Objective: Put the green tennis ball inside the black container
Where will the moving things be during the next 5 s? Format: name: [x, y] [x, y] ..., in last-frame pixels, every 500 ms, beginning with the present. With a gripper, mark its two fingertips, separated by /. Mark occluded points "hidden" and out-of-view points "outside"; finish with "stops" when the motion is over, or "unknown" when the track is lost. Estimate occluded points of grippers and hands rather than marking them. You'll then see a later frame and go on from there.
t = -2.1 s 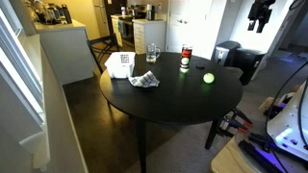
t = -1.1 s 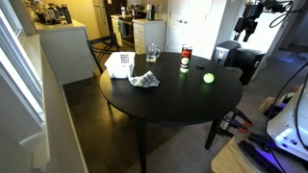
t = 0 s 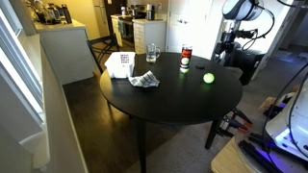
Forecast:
gripper: [226, 60]/[218, 61] [225, 62]/[217, 62] [225, 66]/[216, 67] [221, 76]/[213, 78] [216, 79]/[209, 82] [216, 81]/[210, 85] [214, 77]/[208, 82] [213, 78]/[207, 82] stops

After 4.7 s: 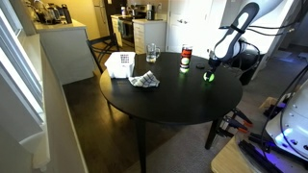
green tennis ball: [209, 77] [208, 76] [205, 67] [203, 58] [202, 51] [201, 50] [198, 45] [195, 40] [192, 38] [189, 42] [187, 47]
gripper: [212, 76]/[208, 81] [211, 76]/[207, 80] [207, 67]/[204, 71] [205, 58]/[201, 62] [203, 51]/[199, 55] [203, 51]/[199, 55] [200, 44]/[195, 47] [197, 35]/[192, 38] [194, 39]/[188, 42] [191, 41]/[185, 44] [191, 41]/[184, 45]

